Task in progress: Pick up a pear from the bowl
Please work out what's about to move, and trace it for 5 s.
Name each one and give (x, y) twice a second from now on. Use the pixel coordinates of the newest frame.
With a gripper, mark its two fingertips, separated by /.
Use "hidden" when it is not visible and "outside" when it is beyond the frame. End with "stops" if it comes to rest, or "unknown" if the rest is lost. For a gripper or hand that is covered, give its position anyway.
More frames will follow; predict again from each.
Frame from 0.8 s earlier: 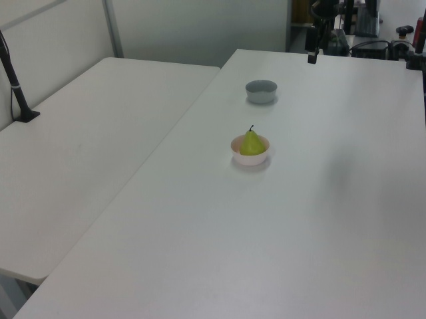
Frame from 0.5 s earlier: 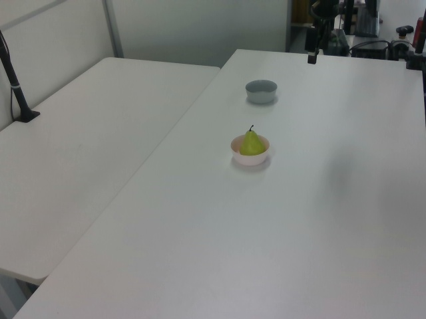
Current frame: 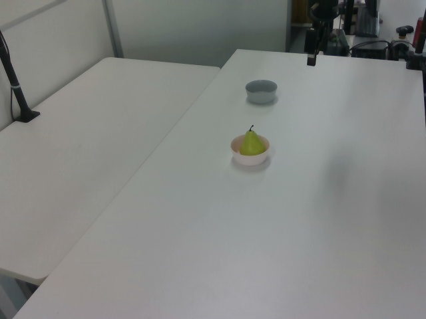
green pear: (252, 145) (252, 145) (252, 145) (252, 145) (252, 145) (252, 145) (252, 146) (251, 143) (255, 124) (265, 98) (259, 102)
gripper: (323, 51)/(312, 65) (304, 69)/(294, 82) (280, 102)/(271, 117) (262, 124)/(254, 139) (258, 133)/(250, 148) (257, 137)/(250, 151) (255, 141)/(248, 155) (254, 143)/(248, 156) (257, 121)/(251, 134) (269, 93)/(260, 103) (263, 97)/(255, 107)

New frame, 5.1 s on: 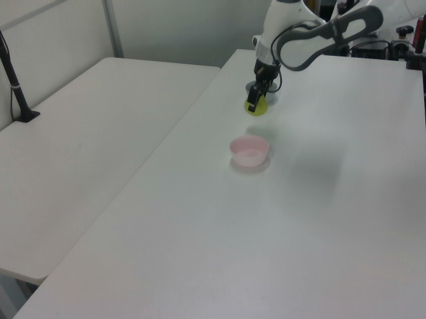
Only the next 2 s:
green pear: (256, 104) (251, 115) (249, 118) stops
gripper: (260, 101)/(251, 111) (256, 111)/(247, 122) (255, 106)/(244, 119) (266, 85)/(255, 97) (296, 57)/(286, 69)

